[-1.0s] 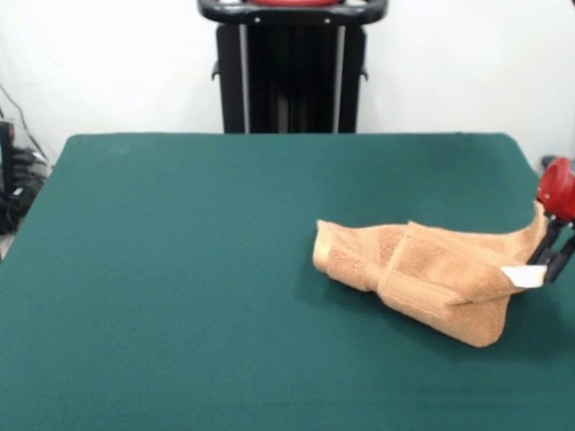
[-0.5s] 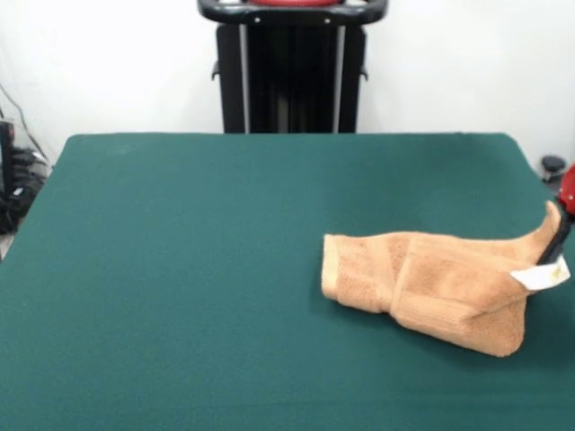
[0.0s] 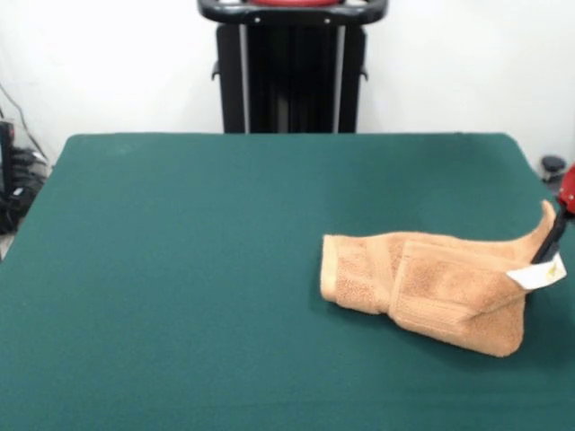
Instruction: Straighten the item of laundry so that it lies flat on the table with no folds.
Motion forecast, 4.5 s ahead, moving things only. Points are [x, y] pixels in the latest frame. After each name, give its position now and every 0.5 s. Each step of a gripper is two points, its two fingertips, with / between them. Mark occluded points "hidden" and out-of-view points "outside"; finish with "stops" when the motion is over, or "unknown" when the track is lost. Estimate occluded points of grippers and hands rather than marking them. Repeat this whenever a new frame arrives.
gripper: outside/[547, 276] outside/[547, 276] outside/[551, 269] outside/[542, 246] [558, 254]/[509, 241] [573, 251]/[525, 240] [543, 231]/[496, 222] [499, 210]/[450, 201] [475, 217]/[426, 208] [485, 227]/[436, 219]

